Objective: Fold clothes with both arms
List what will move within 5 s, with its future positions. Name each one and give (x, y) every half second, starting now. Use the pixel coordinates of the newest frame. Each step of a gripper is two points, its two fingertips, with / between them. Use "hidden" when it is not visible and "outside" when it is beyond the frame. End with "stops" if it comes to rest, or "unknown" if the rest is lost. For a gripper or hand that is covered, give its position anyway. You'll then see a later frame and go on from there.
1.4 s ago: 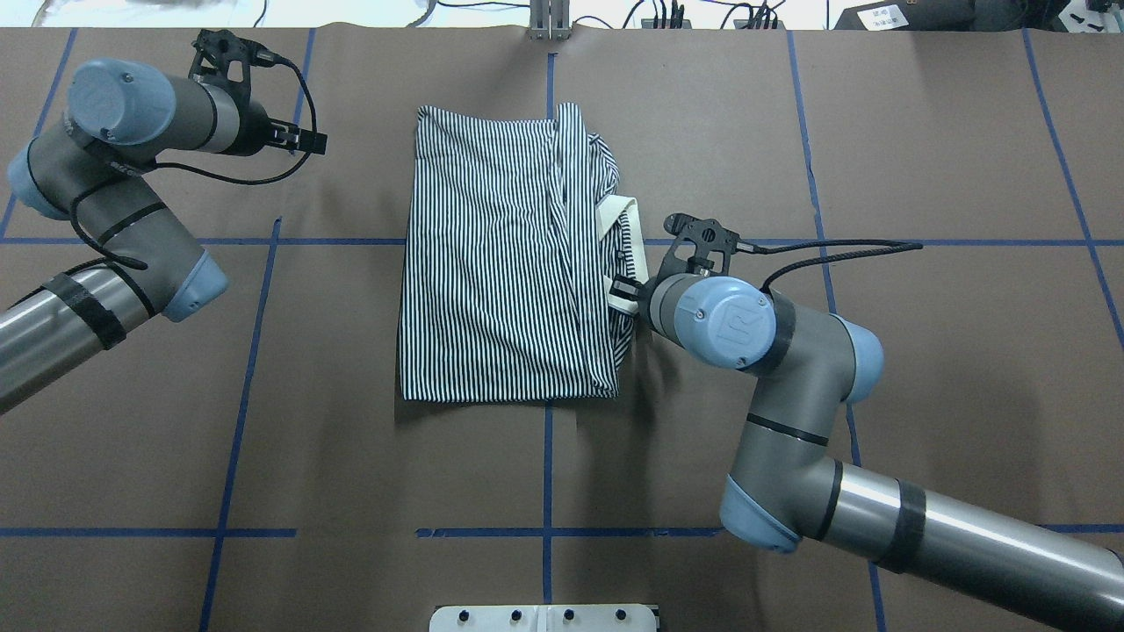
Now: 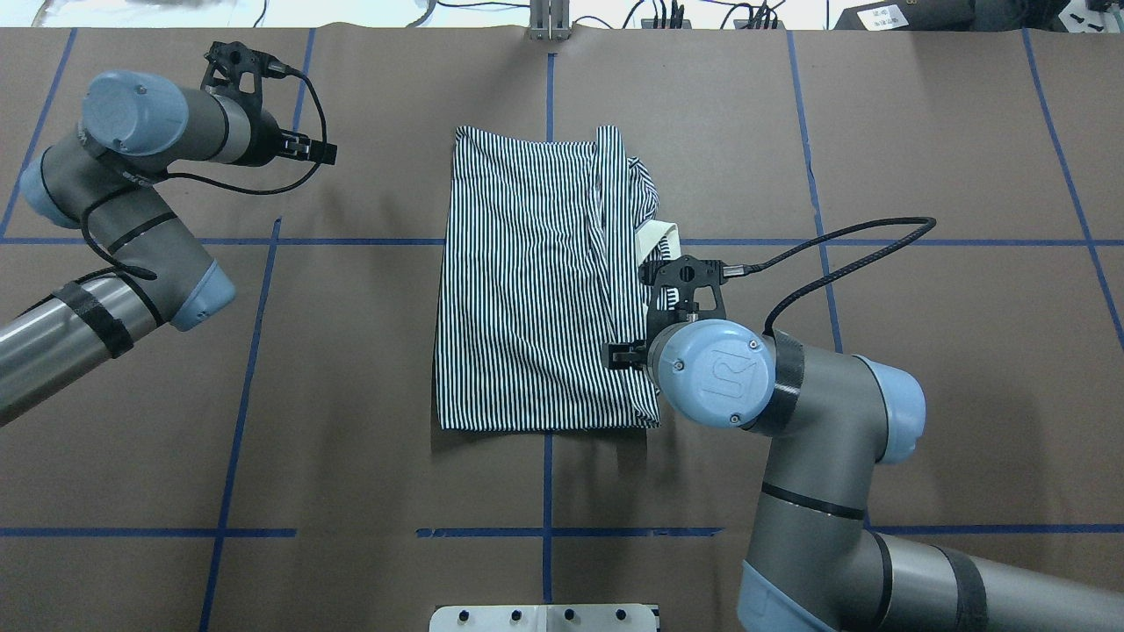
robot's left gripper: (280, 141)/(334, 155) (282, 141)/(336, 155) (287, 144)/(341, 158) (289, 144)/(343, 157) (292, 146)/(346, 160) (296, 150)/(349, 164) (300, 155)/(353, 168) (307, 151)/(361, 164) stops
robot's right gripper: (627, 352)/(696, 352) (622, 403)/(671, 388) (632, 410)/(648, 403) (644, 397)/(645, 396) (673, 403)/(674, 403) (680, 444)/(681, 444) (660, 433)/(696, 426) (617, 348)/(685, 337) (613, 323)/(677, 310) (625, 331)/(687, 316) (655, 316)/(717, 299)

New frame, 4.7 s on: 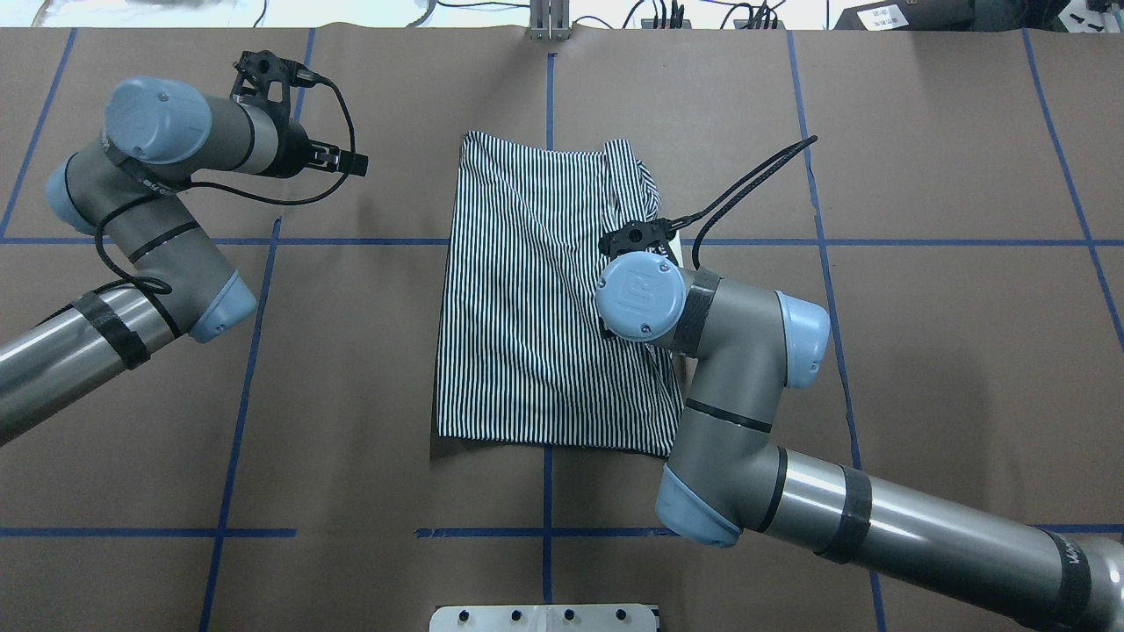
striped shirt: (557, 297) (560, 297) (560, 297) (560, 297) (560, 297) (560, 297) (581, 289) (603, 282) (615, 277) stops
robot's right gripper: (633, 327)/(695, 312) (692, 298)/(753, 280) (721, 279)/(784, 260) (641, 240)/(703, 225) (607, 232)/(668, 218) (611, 248)/(670, 234) (618, 250)/(676, 234) (674, 232)/(732, 211) (731, 207)/(789, 181) (708, 188)/(768, 165) (670, 167)/(729, 149)

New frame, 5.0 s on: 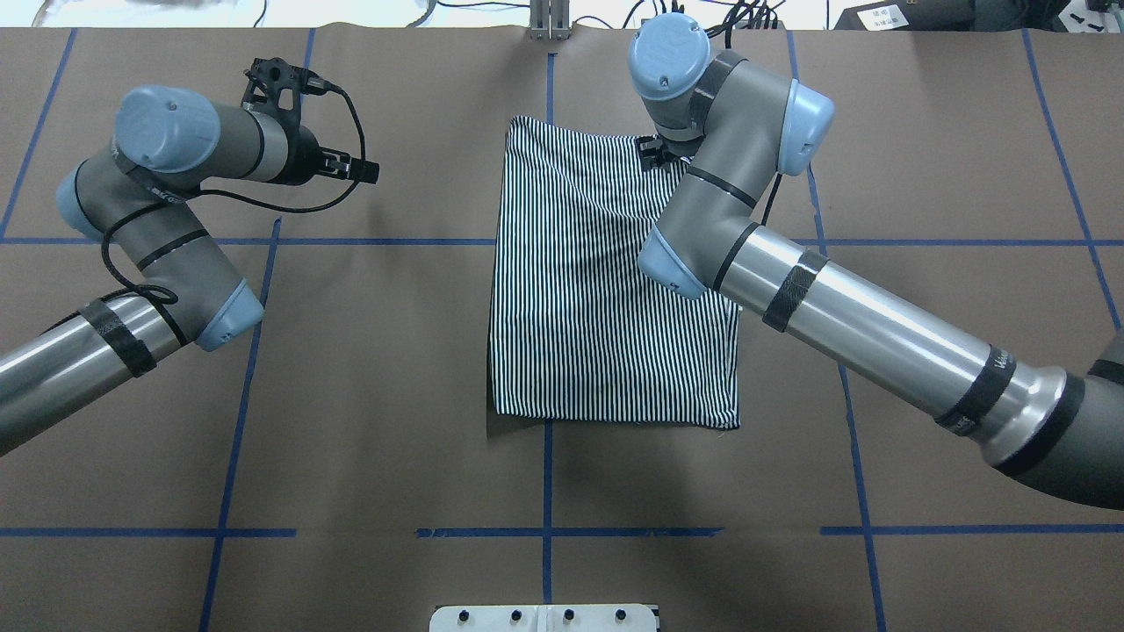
robot's left gripper: (324, 160)/(376, 174) (325, 159)/(378, 172) (325, 157)/(378, 171) (339, 159)/(393, 168) (403, 229)/(457, 224) (448, 317)/(504, 304) (467, 365)/(523, 343) (474, 389)/(521, 363) (489, 393)/(518, 376) (491, 398)/(519, 382) (506, 400)/(510, 398)
robot's right gripper: (670, 168)/(729, 149) (691, 175)/(748, 155) (761, 147)/(819, 121) (756, 146)/(816, 123) (741, 221)/(807, 217) (722, 299)/(789, 313) (688, 300)/(742, 338) (677, 283)/(719, 331) (677, 286)/(719, 334) stops

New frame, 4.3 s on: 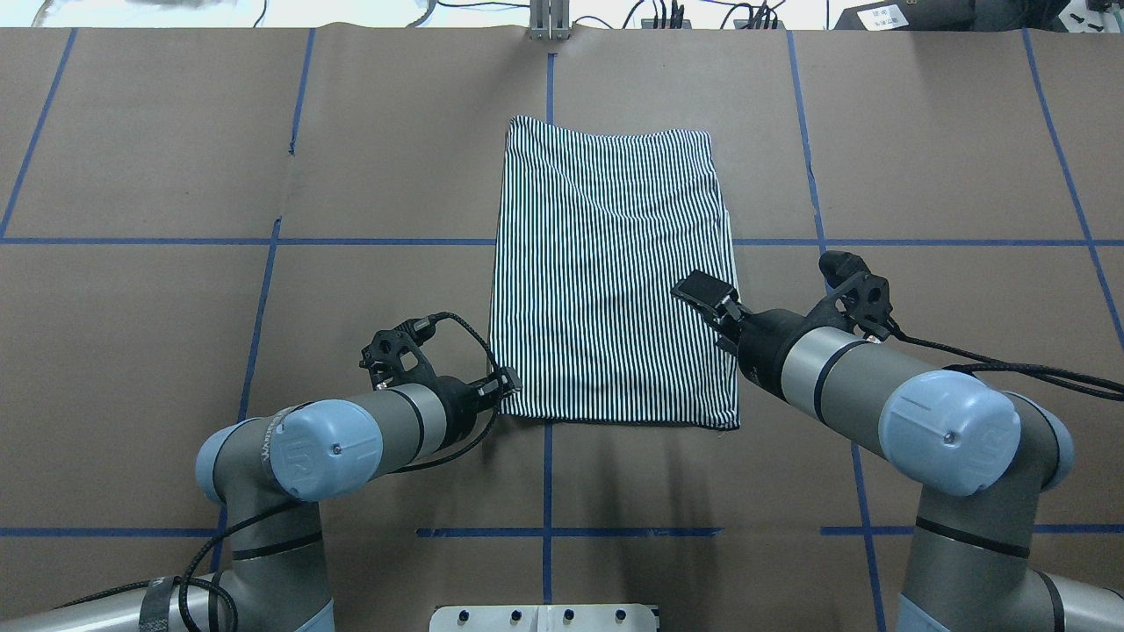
striped shirt: (615, 277) (613, 279) (611, 281) (606, 285) (590, 299) (583, 306) stops
robot's left gripper: (491, 396)/(519, 380) (498, 399)/(516, 389) (509, 402)/(510, 402) (481, 401)/(481, 401) (457, 415)/(458, 415) (458, 418)/(459, 418) (460, 421)/(461, 421) (462, 425)/(463, 425) (466, 427)/(467, 427) (468, 429)/(469, 428) (473, 436)/(473, 436)
robot's right gripper: (677, 287)/(719, 335) (675, 292)/(717, 339) (672, 300)/(714, 346) (661, 323)/(703, 369) (649, 374)/(690, 414) (618, 392)/(660, 431) (616, 388)/(660, 425) (622, 397)/(666, 431) (617, 402)/(660, 434) (622, 409)/(666, 439) (625, 413)/(670, 443)

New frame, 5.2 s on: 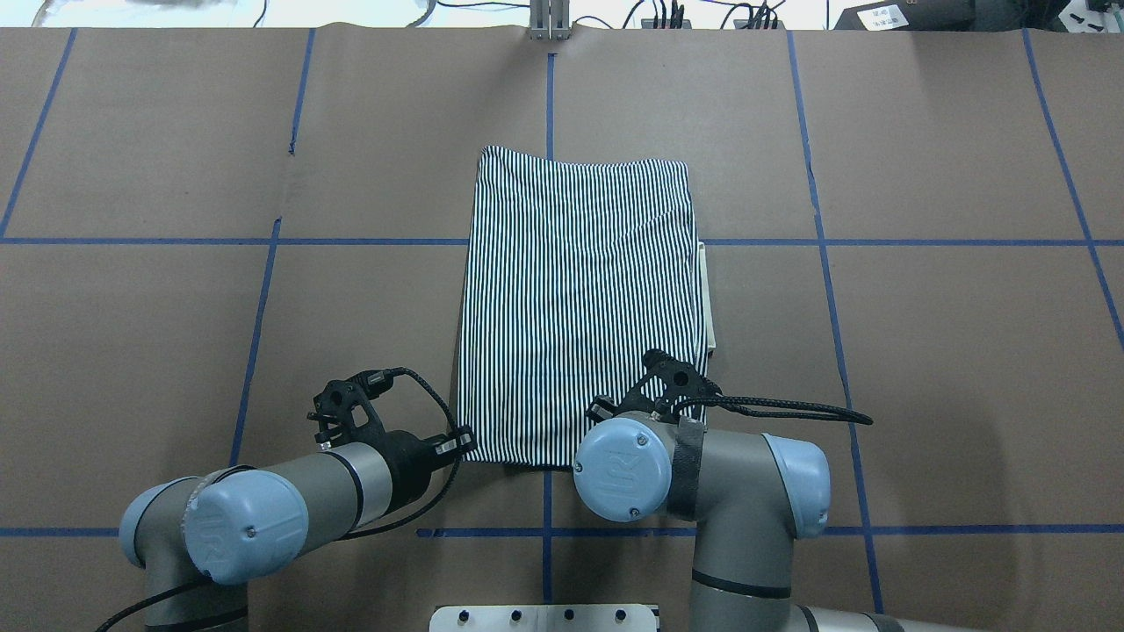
striped shirt: (583, 314) (585, 314) (584, 317) (576, 338) (567, 359) (559, 374) (552, 357) (553, 347) (553, 344) (554, 342) (560, 336)
robot's left gripper: (473, 437)/(474, 437) (474, 438)/(474, 438) (474, 438)/(475, 438) (478, 437)/(479, 436) (471, 431)/(471, 431) (443, 446)/(444, 446) (461, 350)/(462, 350) (463, 275)/(464, 274) (467, 256)/(468, 256) stops
robot's right gripper: (626, 415)/(671, 445) (631, 418)/(674, 445) (638, 423)/(656, 434) (634, 422)/(637, 424) (629, 429)/(633, 432) (636, 445)/(641, 448) (626, 363)/(630, 365) (617, 307)/(620, 309) (612, 302)/(616, 303) (619, 290)/(622, 292) (632, 273)/(637, 276)

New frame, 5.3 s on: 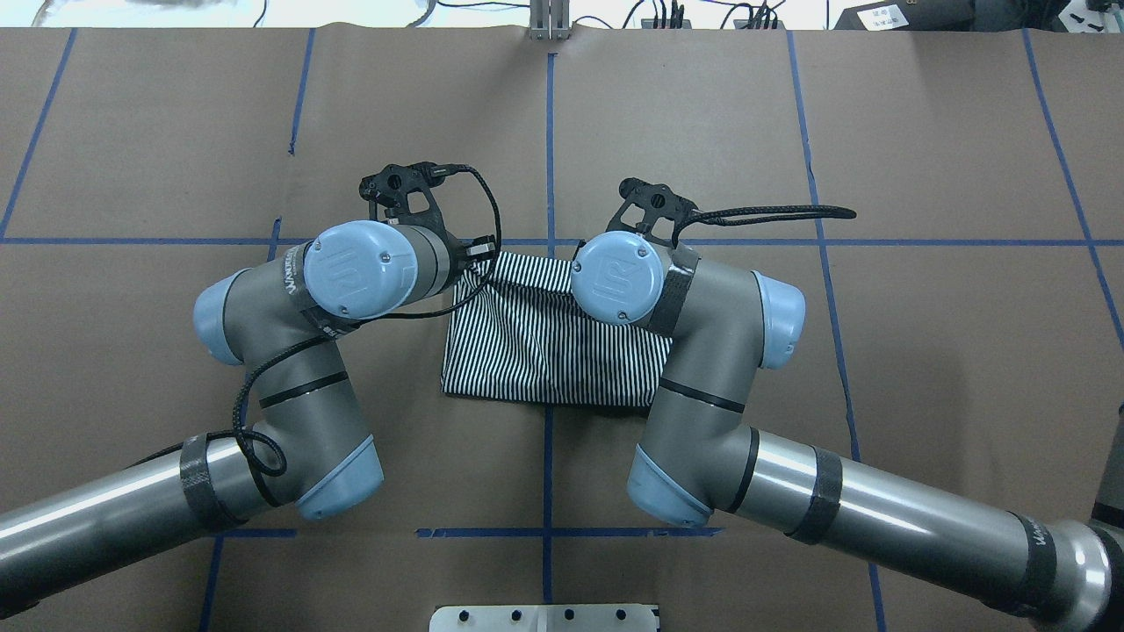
robot's left gripper: (461, 257)/(469, 255) (392, 222)/(445, 221) (366, 211)/(431, 214) (366, 212)/(431, 214) (366, 213)/(431, 215) (392, 246)/(457, 243) (445, 273)/(506, 266) (445, 272)/(505, 267) (415, 222)/(474, 221) (375, 161)/(435, 167) (357, 156)/(417, 164)
robot's right gripper: (617, 265)/(647, 278) (578, 270)/(642, 287) (571, 317)/(634, 321) (602, 284)/(663, 282) (665, 195)/(726, 189) (686, 152)/(749, 145) (679, 149)/(742, 142) (679, 149)/(742, 143) (663, 164)/(727, 159) (607, 214)/(669, 218) (622, 263)/(653, 266)

